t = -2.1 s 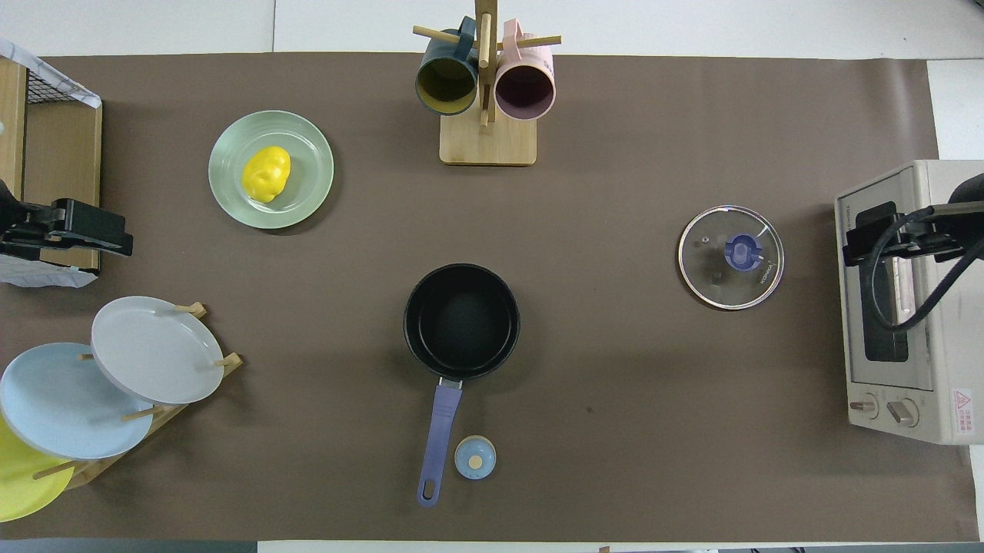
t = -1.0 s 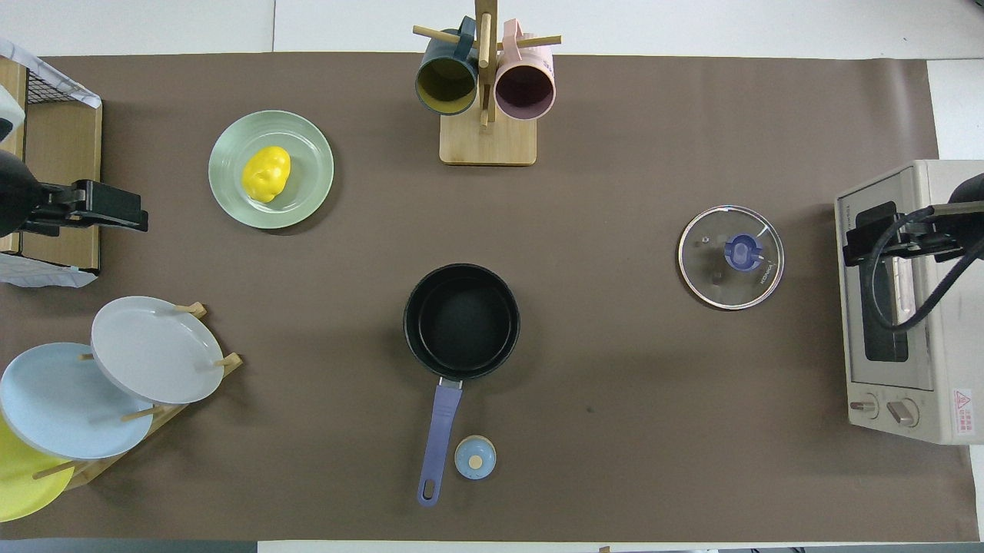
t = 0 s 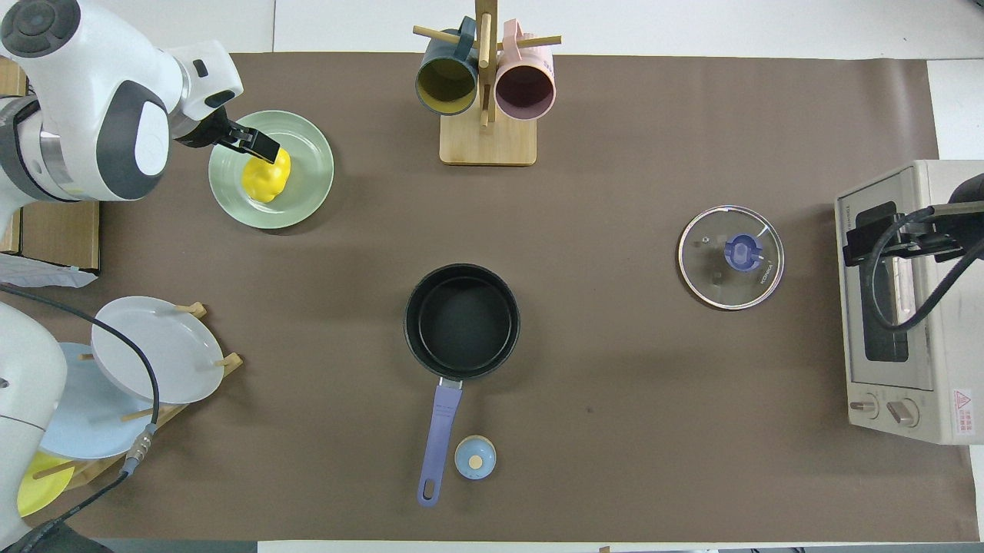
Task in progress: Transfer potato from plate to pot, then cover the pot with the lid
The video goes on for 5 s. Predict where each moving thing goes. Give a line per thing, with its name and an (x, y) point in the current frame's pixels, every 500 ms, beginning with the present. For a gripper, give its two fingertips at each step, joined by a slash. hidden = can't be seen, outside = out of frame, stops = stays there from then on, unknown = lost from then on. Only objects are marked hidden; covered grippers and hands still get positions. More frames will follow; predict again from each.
yellow potato: (266, 174) (266, 174) (266, 174) (266, 173) (262, 171) (247, 165) (312, 230) (429, 312) (462, 337) stops
robot's left gripper: (272, 155)/(220, 137) (281, 162)/(232, 143) (288, 179)/(240, 160) (290, 181)/(242, 162) (279, 173)/(245, 161) (264, 162)/(228, 152) (331, 211)/(284, 216) (457, 299)/(415, 313) (472, 322)/(433, 334) (479, 325)/(442, 335) (478, 330)/(441, 338)
robot's right gripper: (934, 252)/(850, 255) (934, 252)/(850, 255) (934, 252)/(850, 255) (891, 228)/(812, 237) (800, 226)/(738, 246) (768, 225)/(715, 250) (767, 233)/(717, 254) (762, 245)/(715, 265) (761, 241)/(715, 261) (755, 244)/(717, 261) (753, 246)/(719, 260)

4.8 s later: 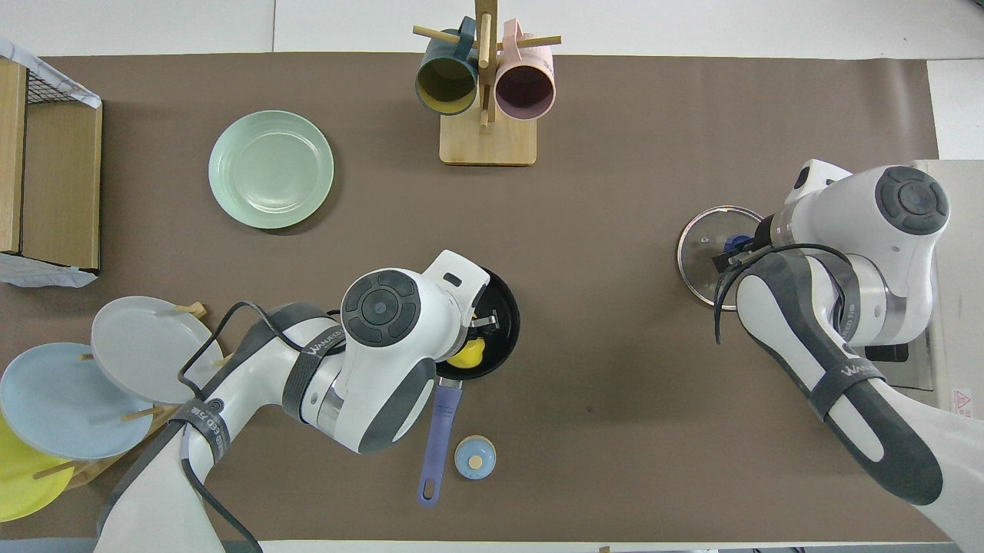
glass lid with blue knob: (730, 258) (733, 252) (717, 252) (697, 255) (623, 274) (514, 312) (457, 332) (458, 327) hidden hidden hidden
robot's left gripper: (479, 328)/(442, 337) (478, 332)/(441, 339) (486, 330)/(431, 341) (468, 319)/(407, 329) (313, 254)/(240, 262) (166, 240)/(86, 240) (143, 254)/(56, 252) (147, 255)/(61, 253) (148, 253)/(61, 251) (135, 243)/(47, 242) (128, 242)/(40, 241)
robot's right gripper: (753, 246)/(719, 260) (757, 238)/(723, 253) (746, 231)/(710, 249) (724, 238)/(685, 254) (659, 257)/(616, 270) (536, 306)/(489, 313) (478, 331)/(432, 337) (484, 316)/(441, 322) stops

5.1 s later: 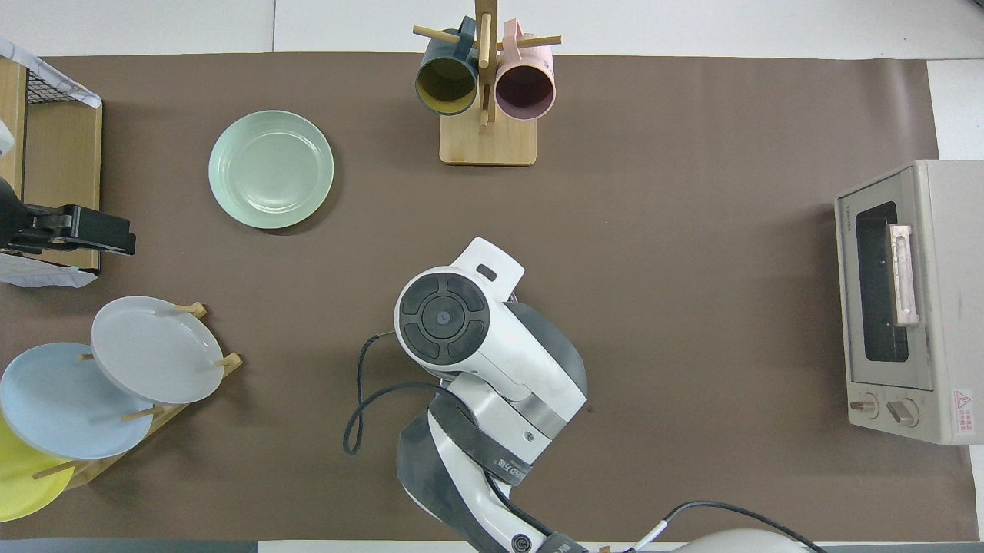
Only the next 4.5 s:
robot's left gripper: (124, 242)/(36, 242) (121, 242)/(33, 243) (121, 242)/(33, 243) (81, 234)/outside (119, 236)/(30, 238) (125, 241)/(37, 243) (131, 260)/(45, 261) stops
robot's right gripper: (481, 315)/(440, 322) (503, 294)/(439, 304) (619, 241)/(547, 251) (734, 229)/(657, 241) (853, 236)/(772, 252) (916, 253)/(832, 269) (922, 260)/(839, 275) (925, 263)/(841, 274) (937, 259)/(850, 267) (941, 264)/(855, 270)

